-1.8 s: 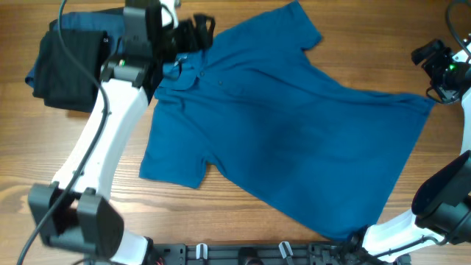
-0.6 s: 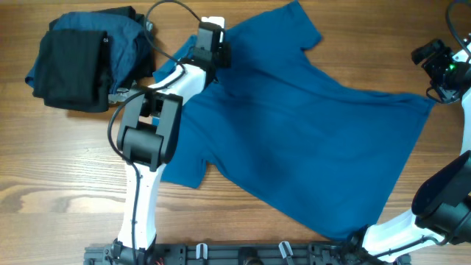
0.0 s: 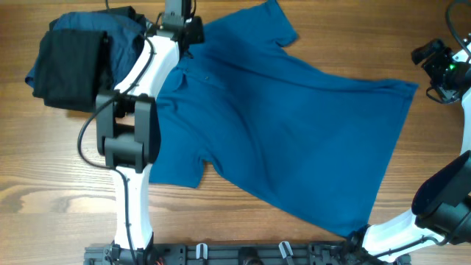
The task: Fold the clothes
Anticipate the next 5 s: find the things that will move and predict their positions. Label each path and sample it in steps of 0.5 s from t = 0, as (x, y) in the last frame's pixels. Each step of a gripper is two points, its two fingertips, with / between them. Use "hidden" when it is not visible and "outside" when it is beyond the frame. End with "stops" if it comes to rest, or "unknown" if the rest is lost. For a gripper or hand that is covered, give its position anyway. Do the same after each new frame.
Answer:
blue polo shirt: (274, 121) (274, 121) (274, 121) (274, 121) (273, 107) (283, 99) (283, 99) (283, 99) (287, 102) stops
robot's left gripper: (191, 27)/(191, 27) (200, 21)/(201, 21) (156, 39)/(178, 31) (148, 41)/(182, 28) (148, 41)/(182, 28) (148, 41)/(182, 28) (148, 40)/(182, 27) (150, 75)/(178, 65) (173, 55)/(203, 48) (231, 34)/(231, 34) (225, 40)/(225, 40)
robot's right gripper: (414, 52)/(435, 79) (417, 47)/(438, 73) (357, 108)/(378, 131) (353, 165)/(366, 176) (379, 114)/(379, 114) (389, 84)/(417, 99) (384, 130)/(384, 130) (392, 144)/(392, 144) (417, 116)/(431, 139) (417, 103)/(434, 133) (417, 103)/(434, 133)

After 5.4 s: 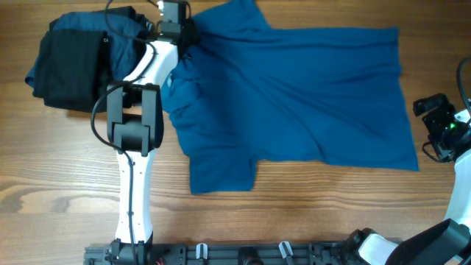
blue polo shirt: (278, 94) (274, 93) (274, 93) (274, 93) (274, 93) (274, 96) (273, 103) (273, 103) (273, 103) (275, 104) (277, 106)
robot's left gripper: (187, 32)/(188, 32) (190, 33)/(190, 33) (181, 101)/(181, 101) (195, 136)/(195, 136) (193, 148)/(193, 148) (183, 165)/(183, 165) (163, 189)/(163, 189) (158, 184)/(163, 181) (157, 184)/(170, 176) (166, 186)/(178, 178) (167, 187)/(177, 180)
robot's right gripper: (417, 103)/(434, 133) (417, 102)/(434, 133) (411, 106)/(422, 127) (381, 127)/(382, 128) (381, 132)/(382, 132) (393, 151)/(393, 151) (396, 154)/(396, 155) (392, 143)/(414, 169) (395, 157)/(399, 163) (401, 170)/(402, 170) (406, 176)/(410, 184)

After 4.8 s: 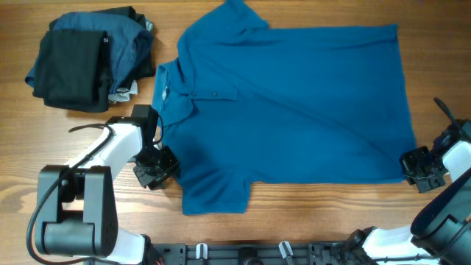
robot's left gripper: (166, 187)/(178, 179) (165, 180)/(175, 173) (179, 188)/(203, 179) (180, 198)/(202, 190) (182, 206)/(205, 198) (183, 211)/(203, 201) (195, 217)/(196, 217) (195, 204)/(195, 203) (190, 204)/(190, 204) (191, 213)/(191, 213) (182, 171)/(183, 171)
robot's right gripper: (407, 177)/(407, 178) (404, 166)/(421, 198) (403, 162)/(419, 191) (409, 175)/(409, 176) (409, 175)/(409, 175) (409, 175)/(409, 175) (408, 176)/(408, 176) (409, 168)/(410, 168) (415, 165)/(415, 166) (418, 164)/(419, 164) (428, 149)/(428, 149)

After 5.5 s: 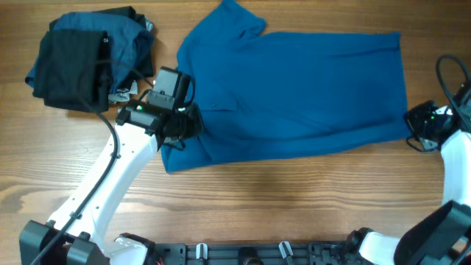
robot's left gripper: (192, 123)/(192, 123) (181, 98)/(181, 98) (189, 96)/(189, 96) (187, 90)/(187, 90) (173, 84)/(195, 77) (164, 71)/(171, 68) (188, 109)/(188, 109) (183, 115)/(183, 115) (175, 113)/(175, 113) stops
robot's right gripper: (410, 119)/(410, 119) (407, 109)/(407, 109) (393, 97)/(393, 97) (394, 96)/(394, 96) (386, 78)/(402, 98) (391, 79)/(407, 90) (308, 101)/(311, 101) (262, 108)/(264, 106) (254, 117)/(265, 100) (251, 116)/(259, 101) (249, 107)/(260, 90)

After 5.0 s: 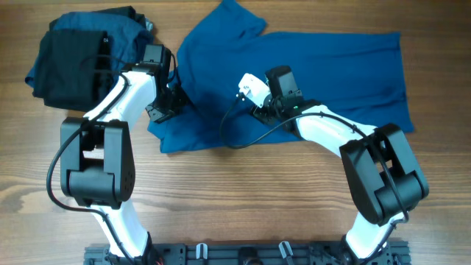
robot's left gripper: (176, 114)/(176, 114) (176, 114)/(176, 114) (175, 114)/(176, 114) (176, 113)/(176, 113) (175, 113)/(175, 113) (174, 113)/(174, 113) (174, 113)/(174, 113) (174, 112)/(174, 112) (173, 111)/(173, 111) (158, 99)/(162, 97) (145, 112)/(155, 105)
robot's right gripper: (249, 107)/(260, 90) (248, 75)/(268, 58) (278, 79)/(305, 66) (367, 97)/(367, 97) (369, 73)/(370, 73) (394, 101)/(394, 101) (390, 92)/(390, 92) (390, 91)/(409, 99) (393, 107)/(410, 113) (399, 107)/(402, 108) (398, 107)/(403, 108)

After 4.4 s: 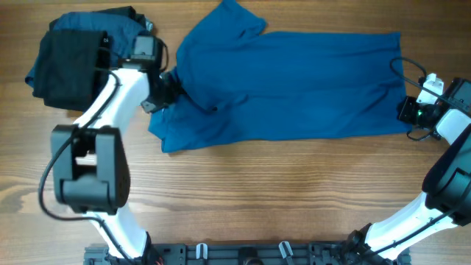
robot's left gripper: (168, 102)/(170, 101) (140, 107)/(150, 100) (155, 118)/(158, 116) (164, 107)/(164, 107) (155, 111)/(155, 111) (162, 105)/(162, 105) (167, 110)/(167, 110) (167, 110)/(167, 110) (168, 77)/(168, 77) (205, 104)/(224, 105) (210, 100)/(230, 112)
robot's right gripper: (399, 107)/(402, 108) (398, 107)/(403, 108) (398, 107)/(403, 108) (398, 106)/(403, 108) (398, 106)/(403, 108) (398, 106)/(402, 108) (399, 107)/(402, 108) (402, 104)/(415, 107) (400, 88)/(431, 100) stops

